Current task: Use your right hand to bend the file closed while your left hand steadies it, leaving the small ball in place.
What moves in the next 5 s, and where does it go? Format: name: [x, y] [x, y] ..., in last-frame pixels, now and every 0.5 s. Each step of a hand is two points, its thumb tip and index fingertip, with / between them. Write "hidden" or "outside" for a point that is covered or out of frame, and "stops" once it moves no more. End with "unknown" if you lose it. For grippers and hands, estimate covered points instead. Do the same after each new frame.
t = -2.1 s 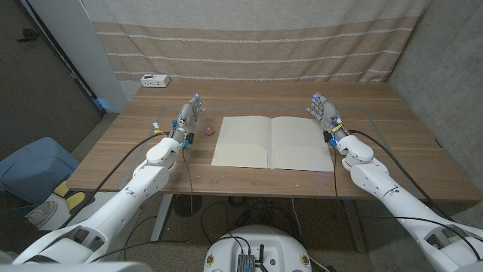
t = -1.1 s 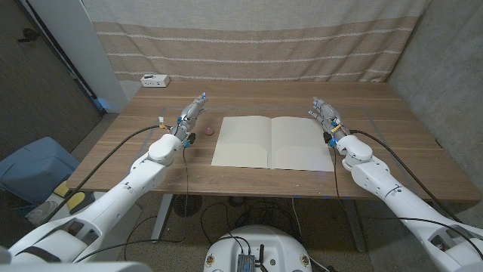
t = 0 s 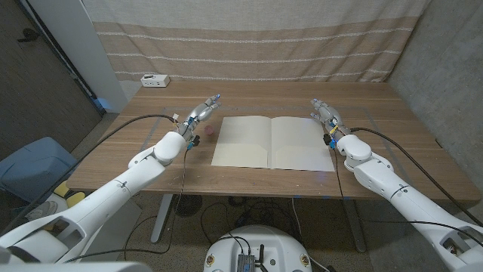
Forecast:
left robot hand: [220, 104]/[219, 96] [226, 111]/[227, 102] [233, 118]/[236, 108] [238, 124]/[240, 114] [239, 131]/[242, 121] [240, 138]/[244, 128] [238, 145]/[244, 135] stops
right robot hand: [311, 114]/[312, 100] [310, 115]/[310, 102] [309, 116]/[308, 103] [310, 116]/[306, 104] [312, 117]/[307, 106] [315, 118]/[309, 108] [315, 118]/[309, 110] [312, 119]/[308, 115] [312, 123]/[308, 119] [313, 126]/[310, 123] [313, 127]/[310, 124]

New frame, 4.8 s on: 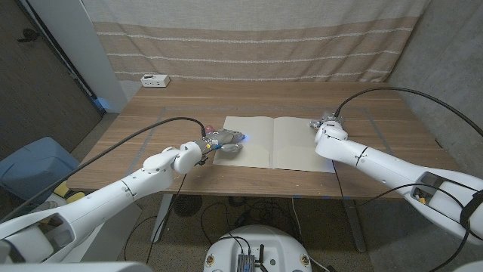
right robot hand: [313, 127]/[310, 124] [313, 127]/[311, 125] [312, 125]/[314, 122] [312, 128]/[312, 119] [311, 129]/[312, 116] [312, 126]/[314, 110] [312, 122]/[314, 106] [310, 116]/[309, 102] [306, 109]/[304, 98] [301, 104]/[298, 94] [296, 100]/[294, 91]

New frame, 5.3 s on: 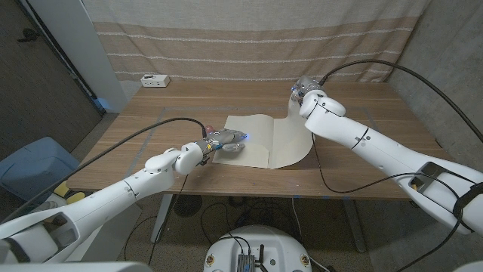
cream paper file folder: [269, 138] [268, 137] [267, 137] [265, 137] [262, 136] [258, 136] [255, 136] [254, 137] [251, 135] [248, 134] [247, 134]
right robot hand: [294, 97]/[291, 89] [292, 93]/[292, 85] [291, 95]/[290, 89] [288, 100]/[285, 97] [285, 101]/[280, 94] [282, 103]/[277, 93] [277, 99]/[273, 94] [271, 92]/[268, 96] [269, 83]/[266, 94] [272, 76]/[266, 90] [274, 74]/[267, 88]

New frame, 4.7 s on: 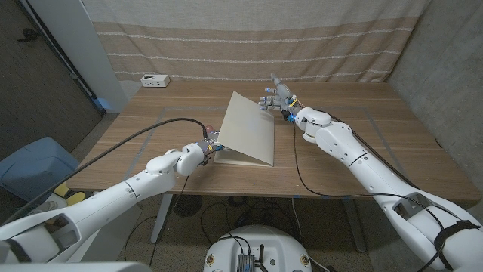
left robot hand: [244, 145]/[247, 136] [240, 138]/[242, 128] [231, 128]/[230, 120] [223, 118]/[218, 113] [220, 112]/[213, 108] [223, 119]/[222, 113] [228, 127]/[229, 120] [231, 131]/[233, 124] stops
right robot hand: [272, 75]/[266, 89] [275, 74]/[269, 87] [272, 77]/[266, 90] [269, 80]/[264, 94] [265, 83]/[262, 96] [262, 100]/[259, 95] [262, 107]/[256, 99] [260, 107]/[258, 104] [260, 110]/[261, 108] [261, 114]/[263, 112] [262, 119]/[265, 116]

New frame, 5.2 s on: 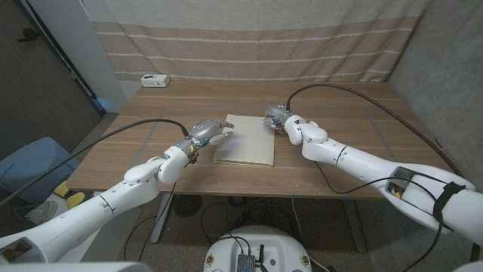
right robot hand: [263, 122]/[266, 118] [261, 121]/[263, 117] [261, 118]/[262, 116] [261, 119]/[263, 117] [263, 128]/[266, 124] [263, 134]/[266, 129] [262, 133]/[265, 128] [259, 125]/[262, 121] [258, 130]/[262, 126] [258, 139]/[262, 134] [258, 143]/[262, 138]

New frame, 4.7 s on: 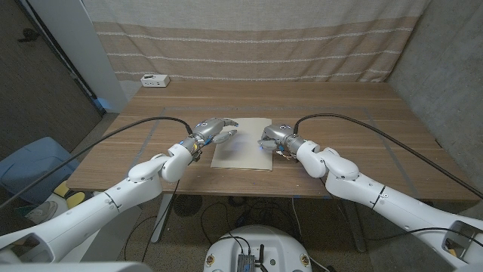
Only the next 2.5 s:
left robot hand: [237, 131]/[239, 125] [237, 131]/[239, 125] [236, 130]/[238, 123] [235, 126]/[237, 119] [232, 120]/[233, 111] [231, 117]/[232, 107]
right robot hand: [258, 142]/[262, 138] [257, 144]/[262, 139] [257, 135]/[262, 131] [260, 125]/[263, 121] [270, 114]/[269, 110] [278, 108]/[273, 105]

